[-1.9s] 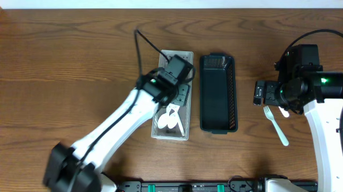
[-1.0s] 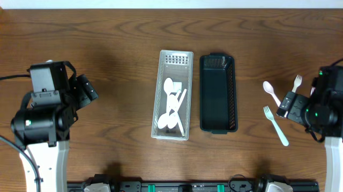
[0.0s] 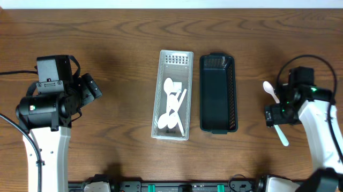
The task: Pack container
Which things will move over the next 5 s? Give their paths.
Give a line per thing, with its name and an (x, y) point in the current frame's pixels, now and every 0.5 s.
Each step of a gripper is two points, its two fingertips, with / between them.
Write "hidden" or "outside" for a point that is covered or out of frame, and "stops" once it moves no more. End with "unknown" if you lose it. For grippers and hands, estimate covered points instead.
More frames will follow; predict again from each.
mint green plastic fork: (276, 125) (276, 125) (276, 125) (276, 125) (275, 126) (274, 126) (275, 126) (274, 125) (267, 112) (240, 73) (217, 87)
robot's left gripper: (60, 102)/(90, 86) (61, 102)/(90, 87) (61, 103)/(90, 88) (61, 104)/(90, 88) (61, 104)/(90, 88) (61, 104)/(90, 88) (61, 104)/(90, 88) (61, 104)/(90, 88) (61, 104)/(90, 88) (63, 104)/(91, 89) (73, 102)/(101, 91)
robot's right gripper: (270, 120)/(297, 118) (264, 125)/(285, 123) (259, 122)/(277, 120) (260, 122)/(277, 122) (266, 126)/(283, 129) (270, 127)/(279, 129) (273, 128)/(277, 129) (273, 128)/(276, 128) (270, 109)/(272, 110) (231, 73)/(233, 73) (216, 89)/(219, 89)

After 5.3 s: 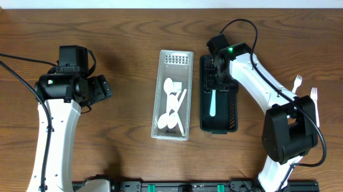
white plastic spoon: hidden (276, 99) (276, 99) (276, 99) (276, 99) (276, 99) (274, 100) (271, 99) (257, 81) (232, 70) (222, 94)
robot's right gripper: (209, 91)/(226, 92) (246, 45)/(278, 42) (274, 77)/(299, 72) (263, 95)/(283, 90) (263, 97)/(280, 93) (262, 101)/(280, 97) (269, 100)/(274, 99) (271, 100)/(272, 100) (262, 70)/(264, 70) (225, 65)/(227, 65) (217, 88)/(228, 89)

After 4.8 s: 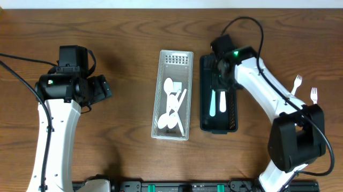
white plastic spoon: (222, 92) (222, 98) stops
white plastic fork: (293, 92) hidden (293, 92) (293, 92) (293, 92) (293, 92) (294, 92) (294, 91) (292, 88) (270, 81) (227, 84)
robot's right gripper: (221, 88)/(224, 88) (220, 66)/(232, 66) (303, 52)/(322, 64) (306, 70)/(324, 82) (293, 81)/(309, 91) (289, 81)/(305, 90) (291, 81)/(304, 87) (295, 82)/(301, 85) (295, 83)/(300, 85) (273, 55)/(279, 57) (219, 74)/(225, 75)

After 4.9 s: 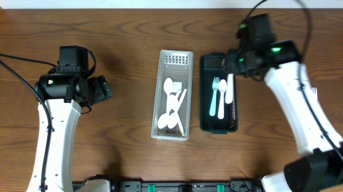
white plastic fork: (231, 79) (213, 105) (219, 108) stops
white plastic fork: (315, 107) (315, 107) (315, 107) (315, 107) (315, 107) (315, 107) (312, 108) (310, 107) (302, 104) (274, 98) (241, 92)
robot's right gripper: (225, 67)/(231, 68) (208, 87)/(221, 88) (267, 50)/(292, 57) (324, 81)/outside (302, 102)/(324, 110) (303, 104)/(320, 110) (307, 106)/(315, 108) (308, 106)/(313, 108) (304, 105)/(304, 105) (289, 54)/(290, 54) (228, 61)/(229, 61)

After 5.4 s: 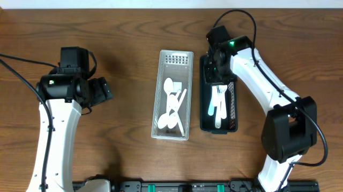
mint green plastic fork: (213, 96) (214, 95) (214, 95) (214, 95) (210, 95) (205, 95) stops
white plastic spoon: (223, 99) (223, 99) (223, 99) (223, 99) (219, 99) (214, 99) stops
white plastic fork: (219, 108) (219, 108) (219, 108) (219, 108) (215, 108) (208, 109) stops
white plastic fork: (215, 87) (205, 92) (205, 92) (205, 92) (202, 92) (197, 92) stops
dark green plastic basket: (218, 93) (218, 93) (218, 93) (218, 93) (214, 93) (208, 93) stops
robot's left gripper: (74, 104)/(102, 93) (74, 104)/(102, 93) (70, 104)/(101, 93) (62, 110)/(95, 98) (61, 110)/(95, 98) (61, 110)/(95, 98) (61, 110)/(95, 98) (61, 84)/(95, 74) (69, 84)/(103, 79) (71, 130)/(106, 128) (71, 144)/(105, 142)
robot's right gripper: (212, 83)/(216, 83) (236, 66)/(240, 66) (255, 82)/(259, 83) (245, 95)/(248, 96) (231, 98)/(235, 98) (226, 97)/(229, 97) (228, 93)/(235, 92) (242, 51)/(270, 48) (279, 50)/(311, 53) (275, 99)/(310, 104) (261, 126)/(292, 132)

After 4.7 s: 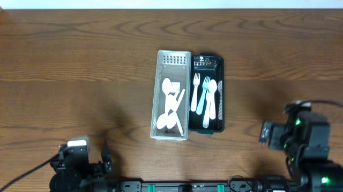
robot's left gripper: (72, 144)/(105, 142) (69, 139)/(103, 136) (75, 133)/(108, 132) (83, 136)/(113, 136) stops
robot's right gripper: (263, 124)/(295, 129) (261, 127)/(292, 133) (261, 127)/(292, 133) (261, 127)/(292, 133) (261, 127)/(292, 133) (261, 127)/(292, 133) (265, 128)/(297, 135) (260, 116)/(292, 118) (248, 109)/(279, 106) stops

